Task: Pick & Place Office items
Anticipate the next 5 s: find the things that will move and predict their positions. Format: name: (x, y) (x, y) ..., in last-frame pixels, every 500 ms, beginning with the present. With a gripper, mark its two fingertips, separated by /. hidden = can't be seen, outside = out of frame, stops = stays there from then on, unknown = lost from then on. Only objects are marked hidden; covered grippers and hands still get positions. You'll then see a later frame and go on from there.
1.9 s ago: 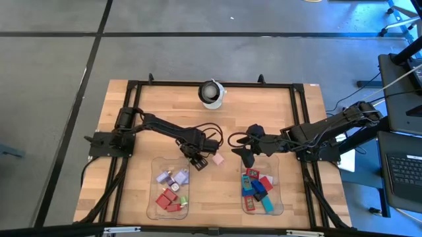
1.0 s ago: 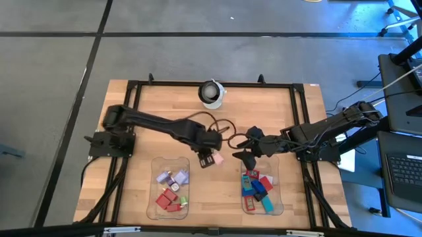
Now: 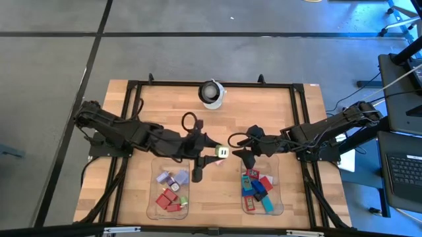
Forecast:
green USB charger: (222, 152) (198, 171) (174, 180) (168, 182) hidden hidden (164, 184) stops
robot's left gripper: (225, 148)/(225, 156) (195, 171)/(195, 178) (171, 180)/(172, 186) (163, 179)/(165, 185) (164, 178)/(166, 184) (165, 180)/(166, 190) (191, 154)/(192, 164) (210, 146)/(212, 158) (216, 152)/(218, 164) (217, 151)/(220, 162) (220, 149)/(223, 159)
robot's right gripper: (232, 153)/(238, 144) (233, 153)/(238, 145) (232, 146)/(238, 139) (232, 146)/(238, 139) (232, 146)/(238, 139) (231, 149)/(237, 142) (231, 151)/(236, 144) (232, 152)/(236, 145) (240, 141)/(244, 134) stops

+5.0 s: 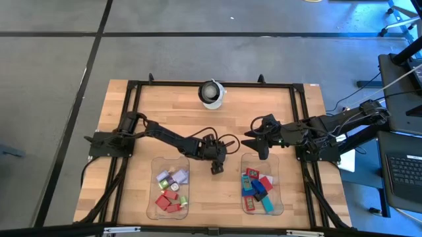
pink USB charger: hidden hidden (225, 143) (224, 139) (222, 133) (218, 132) (199, 150) (182, 163) hidden hidden hidden
robot's left gripper: (220, 149)/(223, 159) (220, 150)/(222, 157) (225, 145)/(227, 153) (218, 128)/(223, 137) (218, 126)/(223, 136) (218, 129)/(223, 138) (198, 152)/(201, 160) (173, 166)/(177, 174) (168, 174)/(171, 182) (169, 172)/(172, 181) (171, 165)/(178, 172)

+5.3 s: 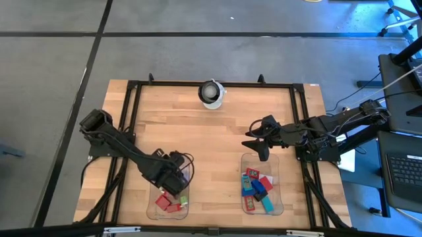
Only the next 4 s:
robot's left gripper: (173, 163)/(179, 171) (166, 155)/(172, 162) (162, 129)/(167, 138) (145, 108)/(150, 115) (137, 96)/(143, 103) (136, 93)/(142, 99) (136, 93)/(141, 98) (140, 99)/(145, 105) (153, 120)/(156, 128)
robot's right gripper: (242, 143)/(246, 135) (242, 144)/(246, 134) (248, 134)/(251, 125) (259, 121)/(264, 112) (265, 124)/(268, 118) (265, 129)/(267, 123) stops

